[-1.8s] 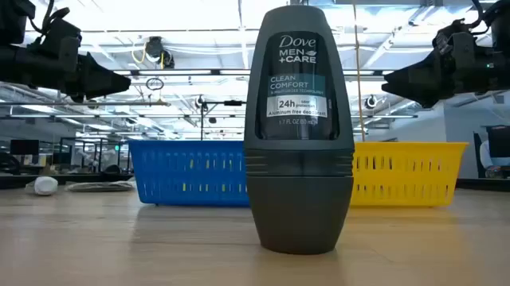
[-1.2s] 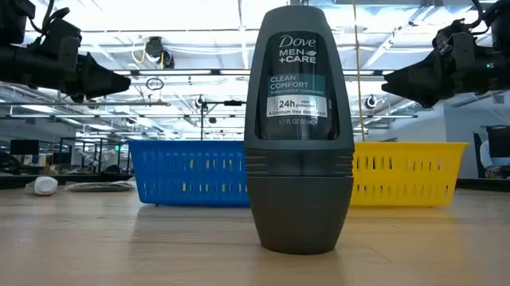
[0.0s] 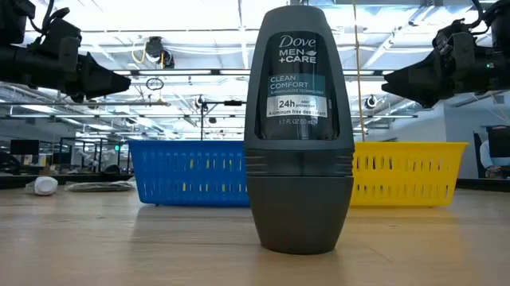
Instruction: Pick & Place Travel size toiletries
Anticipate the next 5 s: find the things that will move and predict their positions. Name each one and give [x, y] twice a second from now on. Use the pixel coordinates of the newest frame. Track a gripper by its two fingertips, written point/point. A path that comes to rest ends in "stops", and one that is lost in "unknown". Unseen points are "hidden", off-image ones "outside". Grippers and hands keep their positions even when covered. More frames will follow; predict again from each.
robot's right gripper: [389, 95]/[386, 102] [389, 94]/[386, 102] [408, 39]/[394, 55] outside/[462, 11] outside/[489, 51] outside outside outside outside outside outside

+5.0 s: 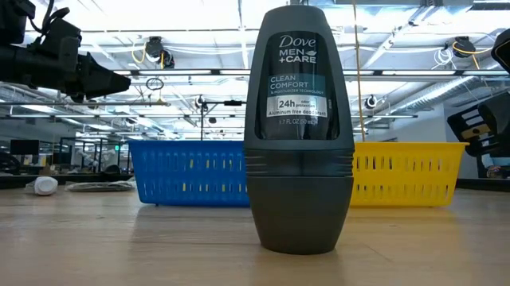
dark gray roll-on deodorant: hidden hidden [508, 52] [443, 43] [357, 42] hidden [259, 92] [246, 113] hidden hidden hidden
robot's left gripper: [130, 86]/[131, 82] [130, 86]/[131, 82] [130, 84]/[131, 79] [131, 75]/[130, 64] [150, 55]/[145, 43] [182, 46]/[177, 33] [211, 51]/[209, 41] stops
robot's right gripper: outside outside outside outside/[429, 0] [351, 14]/[337, 29] [288, 30]/[280, 44] [252, 73]/[247, 84] [247, 73]/[241, 87] [245, 70]/[240, 80] outside/[271, 27] outside/[272, 44]

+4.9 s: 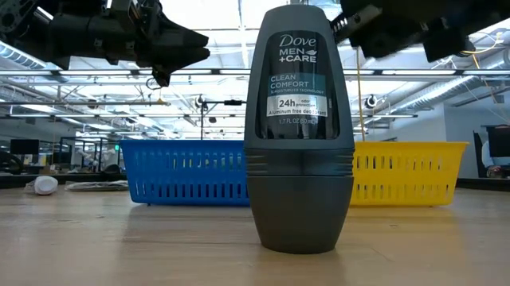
dark gray Dove roll-on deodorant: [299, 131] [299, 131] [299, 131] [303, 131] [301, 106] [261, 50] [246, 79] [248, 84] [248, 116] [249, 141] hidden
robot's right gripper: outside/[271, 38] outside/[273, 58] [275, 41]/[215, 112] [271, 62]/[223, 111] [247, 58]/[221, 91] outside/[212, 19] [211, 52]/[209, 64] [213, 65]/[212, 75] [214, 64]/[211, 77] [212, 64]/[211, 77] [244, 87]/[250, 90]

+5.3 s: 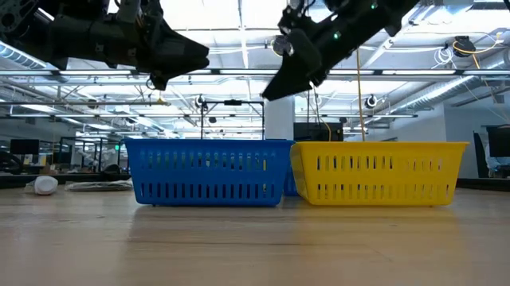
dark blue toiletry tube: hidden hidden hidden hidden hidden hidden [280, 73] [279, 66] [279, 67] [262, 81] [232, 105]
robot's left gripper: [211, 61]/[210, 52] [210, 64]/[210, 55] [210, 65]/[210, 56] [210, 65]/[210, 57] [210, 65]/[210, 57] [214, 77]/[216, 68] [256, 89]/[267, 78] [269, 95]/[283, 85] [273, 95]/[278, 92] [267, 110]/[272, 108] [207, 135]/[210, 135]
robot's right gripper: [264, 95]/[270, 97] [282, 117]/[289, 116] [293, 128]/[300, 128] [298, 143]/[305, 142] [301, 142]/[302, 142] [294, 90]/[294, 90] [290, 51]/[290, 51] [289, 44]/[289, 44] [289, 44]/[289, 44] [289, 45]/[289, 46] [290, 48]/[291, 50]

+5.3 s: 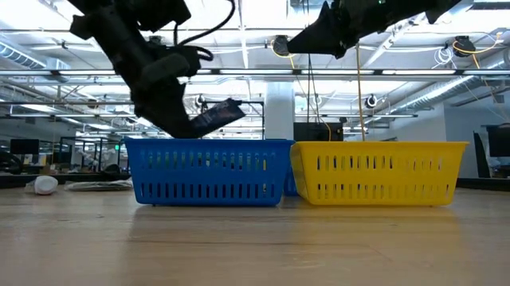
dark blue toiletry tube: [212, 120] [221, 133] [226, 131] [229, 133] hidden hidden hidden hidden hidden hidden hidden
dark blue toiletry tube: hidden hidden hidden hidden hidden hidden hidden hidden [278, 158] [277, 148] [274, 98]
robot's left gripper: [190, 142]/[194, 140] [194, 158]/[197, 158] [201, 154]/[205, 153] [203, 152]/[208, 151] [214, 144]/[222, 140] [219, 140]/[226, 135] [219, 139]/[227, 135] [219, 139]/[227, 134] [220, 139]/[227, 134] [220, 138]/[228, 133] [236, 119]/[244, 115]
robot's right gripper: [290, 47]/[291, 49] [290, 47]/[291, 50] [290, 47]/[291, 49] [290, 47]/[291, 50] [291, 66]/[293, 68] [285, 119]/[292, 119] [278, 136]/[285, 135] [274, 142]/[280, 141] [278, 145]/[280, 144] [279, 141]/[280, 141] [279, 87]/[279, 87]

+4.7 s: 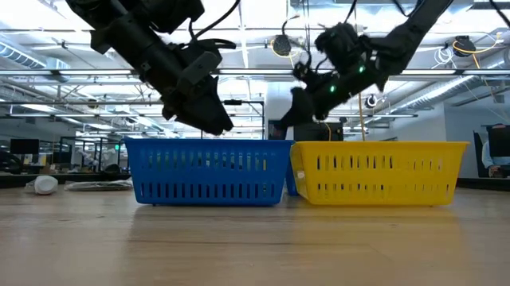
dark blue toiletry tube: [277, 143] [273, 75] [276, 41] [273, 35] [273, 29] [273, 25] [271, 33] [262, 54] [243, 89] [224, 124] hidden
robot's left gripper: [224, 133]/[233, 129] [242, 111]/[251, 105] [260, 82]/[266, 73] [262, 75]/[267, 65] [266, 64]/[271, 51] [268, 57]/[274, 44] [269, 57]/[272, 51] [256, 88]/[258, 83] [214, 134]/[216, 132] [208, 143]/[211, 141] [205, 144]/[215, 139]
robot's right gripper: [278, 127]/[278, 127] [280, 58]/[280, 58] [285, 21]/[285, 21] [284, 14]/[284, 14] [282, 6]/[282, 6] [283, 6]/[283, 6] [283, 8]/[283, 8] [283, 5]/[283, 10] [286, 14]/[284, 23] [287, 19]/[286, 27] [287, 19]/[286, 27]

